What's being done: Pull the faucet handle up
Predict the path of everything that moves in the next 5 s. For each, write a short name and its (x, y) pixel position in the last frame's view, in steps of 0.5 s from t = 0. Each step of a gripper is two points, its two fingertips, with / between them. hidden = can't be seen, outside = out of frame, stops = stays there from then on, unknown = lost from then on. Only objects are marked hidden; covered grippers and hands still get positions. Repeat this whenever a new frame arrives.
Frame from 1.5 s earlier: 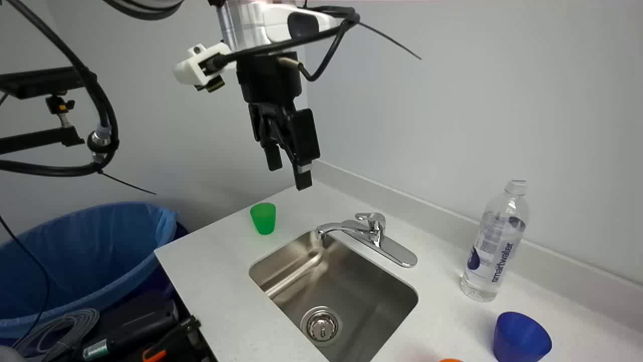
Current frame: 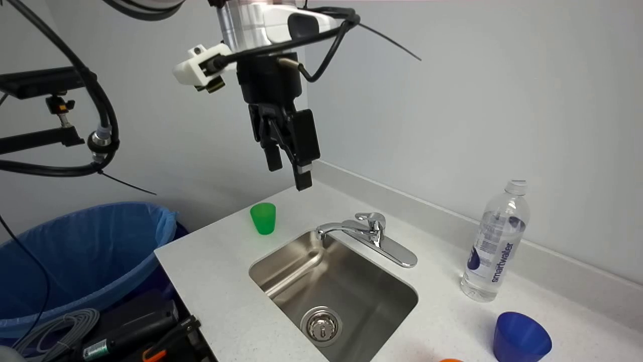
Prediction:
gripper: (304, 188)/(278, 171) (305, 189)/(279, 172) (326, 184)/(298, 168) (356, 183)/(326, 168) (370, 181)/(340, 168) (366, 180)/(336, 167) (366, 183)/(336, 170) (365, 200)/(338, 186) (370, 207)/(345, 195) (378, 215)/(354, 203) (381, 218)/(357, 206)

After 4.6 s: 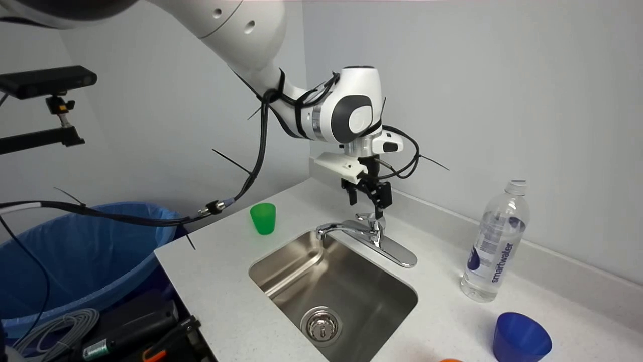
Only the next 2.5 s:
gripper: (378, 217)/(354, 204) (382, 219)/(358, 206) (384, 222)/(359, 208) (373, 222)/(349, 209) (362, 225)/(340, 213) (357, 224)/(348, 219)

